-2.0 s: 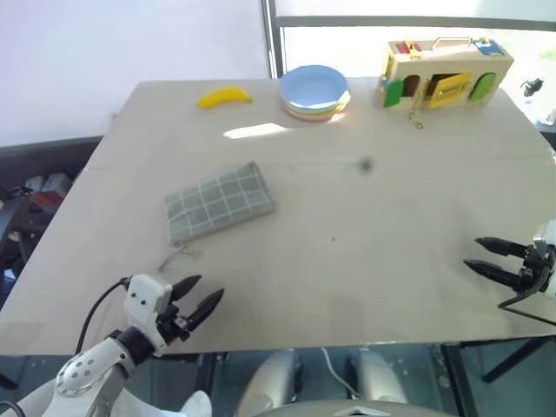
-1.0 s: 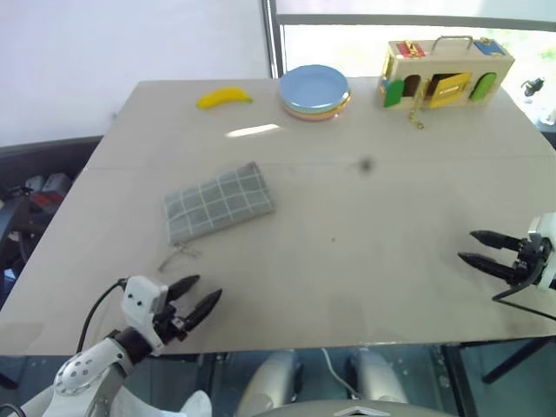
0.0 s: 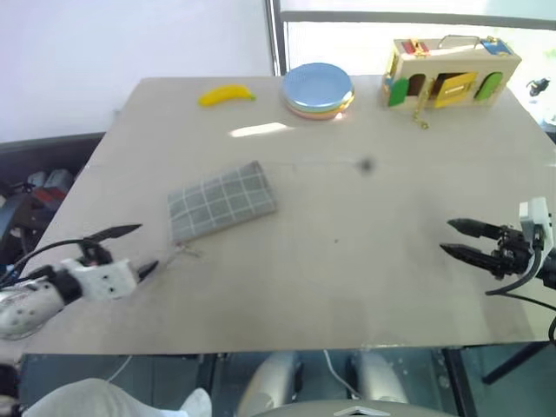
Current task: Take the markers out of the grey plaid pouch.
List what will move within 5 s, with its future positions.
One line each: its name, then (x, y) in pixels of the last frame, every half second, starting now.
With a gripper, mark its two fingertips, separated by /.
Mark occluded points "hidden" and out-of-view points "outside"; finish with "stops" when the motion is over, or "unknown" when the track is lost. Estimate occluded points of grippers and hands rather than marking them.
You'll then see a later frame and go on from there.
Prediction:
grey plaid pouch: (222, 202) (231, 199) (262, 200) (331, 214) (357, 218) (356, 216) (358, 216) (352, 222) (352, 218) (361, 204) (375, 189)
left gripper: (142, 225)/(159, 262) (186, 212)/(192, 236) (221, 217)/(219, 225) (279, 209)/(277, 216) (308, 210)/(307, 218) (312, 213)/(314, 228) (307, 211)/(314, 239) (316, 202)/(317, 237) (323, 214)/(318, 225) (334, 202)/(328, 215) (335, 189)/(337, 195)
right gripper: (447, 222)/(440, 245) (452, 221)/(443, 245) (434, 216)/(427, 243) (390, 204)/(383, 237) (361, 210)/(358, 235) (361, 217)/(361, 226) (364, 214)/(366, 223) (361, 220)/(362, 230) (360, 218)/(361, 228) (361, 187)/(348, 232) (369, 203)/(343, 228)

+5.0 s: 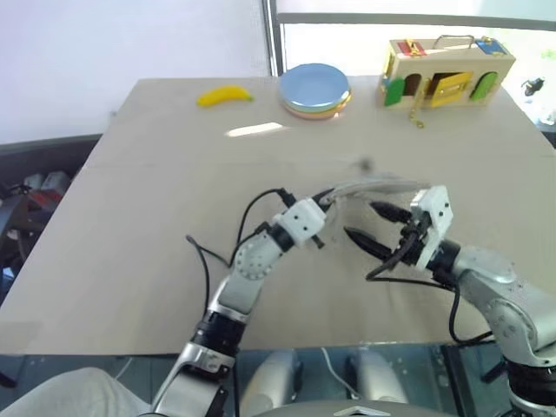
grey plaid pouch: (375, 189) (380, 196) (380, 200) (379, 201) (377, 200) (358, 195) (365, 191) (380, 197) (398, 213) (395, 229) (393, 233)
green highlighter marker: hidden hidden hidden hidden hidden hidden hidden hidden (396, 216) (394, 236) (394, 241)
left gripper: (335, 189)/(337, 195) (336, 196)/(339, 202) (339, 202)/(342, 209) (340, 207)/(342, 213) (340, 206)/(341, 212) (316, 200)/(320, 206) (326, 199)/(329, 205) (342, 199)/(347, 205) (362, 220)/(366, 224) (360, 228)/(363, 233) (357, 233)/(361, 239)
right gripper: (369, 203)/(343, 228) (359, 208)/(333, 227) (344, 220)/(323, 232) (346, 215)/(342, 220) (397, 205)/(394, 209) (447, 189)/(445, 193) (389, 182)/(387, 188) (374, 193)/(372, 196) (382, 201)/(386, 225) (379, 221)/(387, 248) (374, 229)/(382, 251)

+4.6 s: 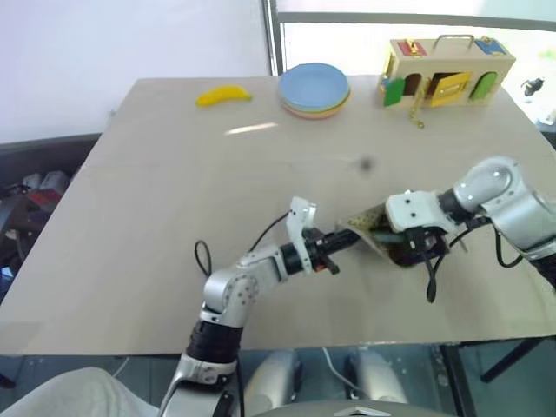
grey plaid pouch: (394, 231) (393, 234) (392, 235) (391, 235) (388, 231) (383, 215) (383, 215) (364, 200) (350, 190) (352, 196) (358, 206)
green highlighter marker: (394, 238) (394, 242) (395, 244) (394, 241) (396, 236) (396, 217) (394, 218) (431, 227) (465, 233) (484, 229) (487, 231)
left gripper: (357, 229)/(361, 235) (358, 234)/(361, 240) (358, 238)/(361, 243) (356, 237)/(360, 243) (355, 230)/(358, 235) (349, 215)/(353, 219) (347, 228)/(351, 234) (329, 217)/(333, 222) (315, 209)/(319, 212) (317, 210)/(321, 214) (326, 216)/(330, 221)
right gripper: (375, 223)/(384, 250) (373, 231)/(382, 252) (372, 237)/(380, 252) (374, 236)/(377, 247) (374, 225)/(377, 238) (373, 208)/(375, 220) (373, 217)/(374, 227) (424, 224)/(422, 237) (460, 221)/(453, 241) (422, 189)/(411, 219) (353, 202)/(352, 209)

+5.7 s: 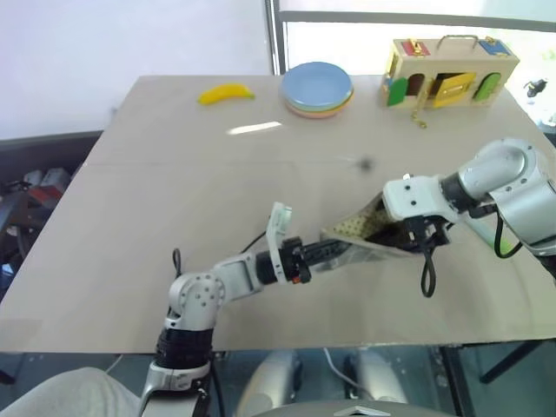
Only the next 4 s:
grey plaid pouch: (375, 234) (372, 248) (369, 249) (367, 248) (367, 237) (360, 225) (351, 214) (302, 177) (282, 177)
black marker with red cap: hidden hidden hidden hidden hidden hidden (350, 189) (413, 186) (435, 222)
left gripper: (349, 240)/(352, 246) (350, 248)/(353, 254) (348, 250)/(351, 256) (347, 250)/(349, 256) (341, 248)/(343, 253) (332, 234)/(335, 239) (322, 217)/(326, 222) (276, 187)/(279, 191) (236, 187)/(251, 199)
right gripper: (369, 228)/(373, 244) (361, 247)/(370, 263) (356, 251)/(365, 265) (355, 256)/(359, 263) (367, 237)/(369, 244) (362, 211)/(363, 220) (352, 184)/(353, 196) (413, 191)/(409, 201) (442, 200)/(429, 215)

